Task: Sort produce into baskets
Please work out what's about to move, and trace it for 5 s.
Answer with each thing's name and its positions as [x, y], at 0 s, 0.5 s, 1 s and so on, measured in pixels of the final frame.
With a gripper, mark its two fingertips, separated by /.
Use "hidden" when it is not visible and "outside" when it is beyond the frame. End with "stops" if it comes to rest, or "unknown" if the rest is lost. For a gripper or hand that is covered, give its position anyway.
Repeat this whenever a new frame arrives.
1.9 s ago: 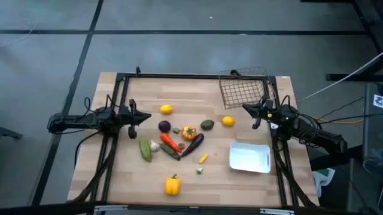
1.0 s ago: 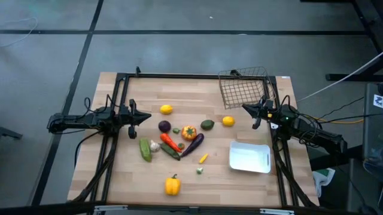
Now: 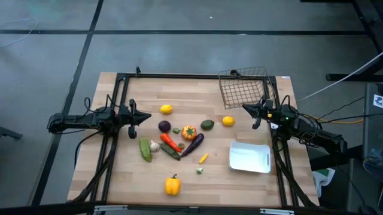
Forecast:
yellow lemon: [166, 109] [166, 109] [166, 109] [166, 109] [166, 109] [166, 109] [166, 109] [166, 109] [168, 106] [169, 104] [171, 101]
robot's left gripper: [151, 116]/[151, 116] [151, 111]/[151, 112] [149, 106]/[150, 111] [152, 99]/[153, 106] [165, 90]/[170, 98] [165, 95]/[169, 102] [168, 102]/[170, 110] [167, 104]/[168, 111] [165, 106]/[166, 113] [165, 107]/[166, 113] [171, 101]/[172, 107]

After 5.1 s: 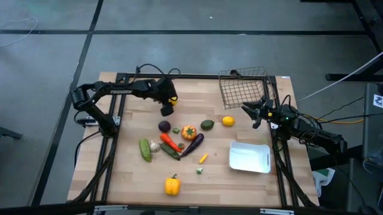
yellow lemon: [171, 100] [190, 110] [209, 120] [218, 130] [228, 141] [237, 151] [239, 161] stops
robot's left gripper: [172, 100]/[174, 106] [189, 103]/[191, 109] [211, 120]/[211, 127] [232, 139]/[233, 147] [240, 148]/[240, 156] [238, 149]/[239, 157] [238, 147]/[239, 159] [237, 137]/[239, 149] [222, 120]/[222, 133] [213, 111]/[214, 123] [200, 105]/[203, 116]
robot's right gripper: [242, 107]/[243, 103] [242, 107]/[243, 103] [242, 107]/[243, 103] [242, 107]/[243, 103] [242, 107]/[243, 103] [242, 107]/[243, 103] [242, 107]/[243, 103] [244, 108]/[245, 104] [245, 112]/[244, 106] [241, 114]/[242, 105] [237, 118]/[238, 109]

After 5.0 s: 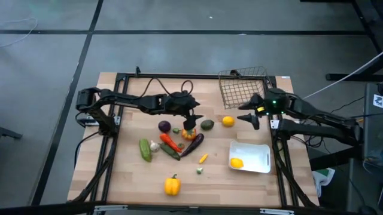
yellow lemon: [228, 121] [228, 121] [228, 121] [228, 122] [227, 122] [226, 122] [226, 122] [235, 143] [243, 157] stops
robot's left gripper: [200, 105]/[203, 116] [199, 106]/[201, 117] [199, 106]/[201, 117] [199, 106]/[201, 117] [199, 106]/[201, 117] [199, 106]/[201, 117] [199, 106]/[201, 117] [199, 108]/[201, 119] [200, 112]/[202, 123] stops
robot's right gripper: [237, 118]/[238, 109] [232, 123]/[234, 115] [232, 124]/[234, 116] [229, 126]/[232, 118] [228, 127]/[230, 119] [228, 126]/[230, 121] [228, 128]/[229, 122] [242, 151]/[241, 144] [250, 163]/[247, 155] stops

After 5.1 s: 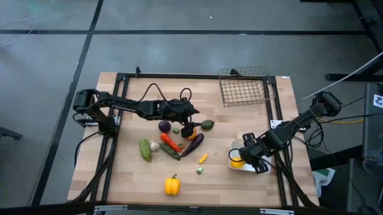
yellow lemon: [246, 158] [255, 158] stops
orange-red tomato: [189, 133] [189, 133] [189, 133] [189, 133] [189, 133] [189, 133] [189, 132] [186, 131] [185, 131] [185, 131] [197, 129]
robot's left gripper: [200, 113]/[202, 124] [199, 113]/[202, 124] [199, 111]/[202, 125] [197, 120]/[198, 135] [193, 124]/[192, 140] [191, 123]/[191, 138] [191, 123]/[190, 138] [191, 124]/[191, 138] [187, 126]/[188, 140] [187, 126]/[187, 139] [194, 123]/[196, 135]

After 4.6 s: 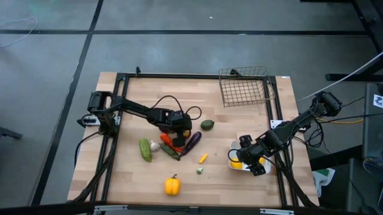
orange-red tomato: [185, 131] [200, 128] [216, 125] [227, 136] [238, 147] [238, 146] [245, 153] stops
robot's left gripper: [187, 126]/[187, 138] [198, 122]/[201, 134] [219, 121]/[222, 133] [236, 136]/[240, 148] [241, 142]/[245, 153] [241, 141]/[245, 152] [241, 141]/[245, 153] [238, 135]/[241, 151] [222, 122]/[223, 139] [197, 113]/[200, 129] [183, 114]/[186, 129]
robot's right gripper: [246, 168]/[241, 154] [246, 166]/[242, 152] [242, 153]/[239, 137] [240, 145]/[238, 128] [240, 145]/[238, 128] [240, 145]/[238, 128] [240, 145]/[238, 128] [238, 141]/[237, 124] [232, 128]/[235, 113] [217, 131]/[219, 117] [204, 141]/[201, 128]

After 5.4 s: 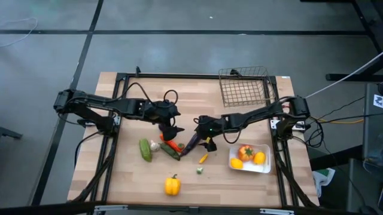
purple eggplant: [192, 143] [196, 140] [199, 137] [203, 134] [219, 109] [237, 88] [245, 82] [244, 86] [242, 87] [238, 91] [237, 90]
robot's left gripper: [181, 115]/[184, 130] [180, 116]/[184, 130] [180, 119]/[184, 132] [180, 120]/[184, 133] [180, 120]/[184, 133] [180, 120]/[184, 133] [180, 120]/[184, 133] [180, 120]/[184, 133] [180, 120]/[184, 134] [177, 118]/[181, 132] [162, 114]/[168, 126]
robot's right gripper: [198, 144]/[195, 131] [198, 145]/[195, 134] [201, 143]/[200, 135] [212, 133]/[211, 125] [229, 108]/[230, 99] [246, 92]/[250, 84] [252, 89]/[257, 83] [248, 90]/[253, 84] [247, 91]/[252, 85] stops

